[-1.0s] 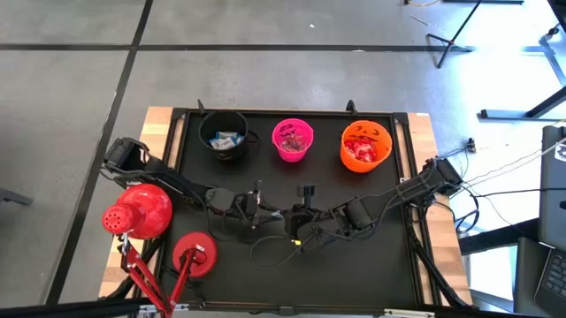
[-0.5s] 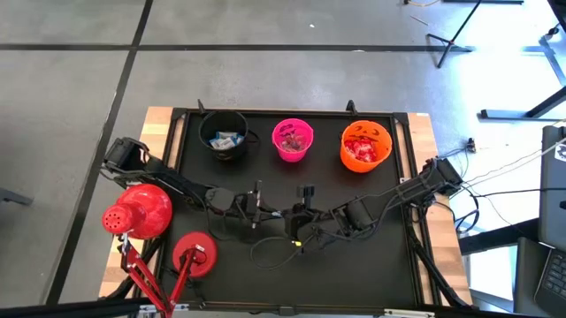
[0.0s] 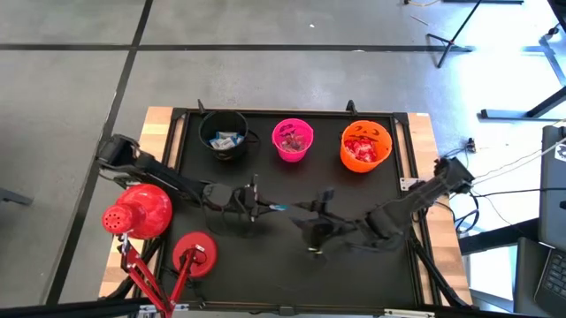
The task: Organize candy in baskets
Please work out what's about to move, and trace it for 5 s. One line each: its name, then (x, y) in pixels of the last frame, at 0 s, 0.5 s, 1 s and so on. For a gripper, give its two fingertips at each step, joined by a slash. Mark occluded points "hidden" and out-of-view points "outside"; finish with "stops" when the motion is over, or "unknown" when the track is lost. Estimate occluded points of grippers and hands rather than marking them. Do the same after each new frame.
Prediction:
blue and white wrapped candy: (278, 208) (265, 183) (253, 158) (241, 133) (233, 135) stops
left gripper: (277, 206)/(276, 209) (262, 179)/(261, 187) (248, 153)/(245, 164) (233, 126)/(230, 141) (210, 125)/(210, 129) (179, 140)/(178, 143) (210, 155)/(210, 157) (214, 167)/(214, 169) (218, 175)/(218, 177) (212, 176)/(212, 177) (209, 173)/(209, 175)
right gripper: (293, 204)/(290, 219) (299, 203)/(295, 217) (305, 201)/(300, 216) (310, 200)/(305, 214) (347, 170)/(343, 174) (346, 172)/(345, 176) (374, 163)/(373, 166) (368, 177)/(368, 180) (362, 182)/(362, 185) (356, 175)/(356, 177) (355, 169)/(355, 171)

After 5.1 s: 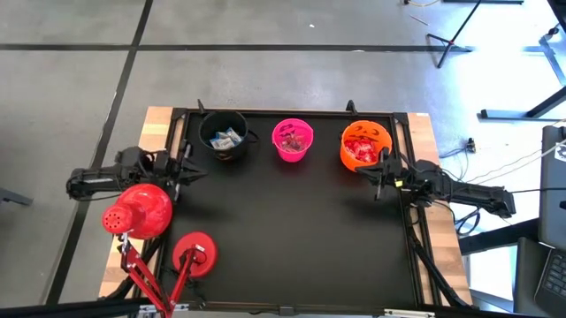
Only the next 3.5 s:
left gripper: (208, 172)/(208, 174) (218, 178)/(218, 179) (220, 172)/(220, 174) stops

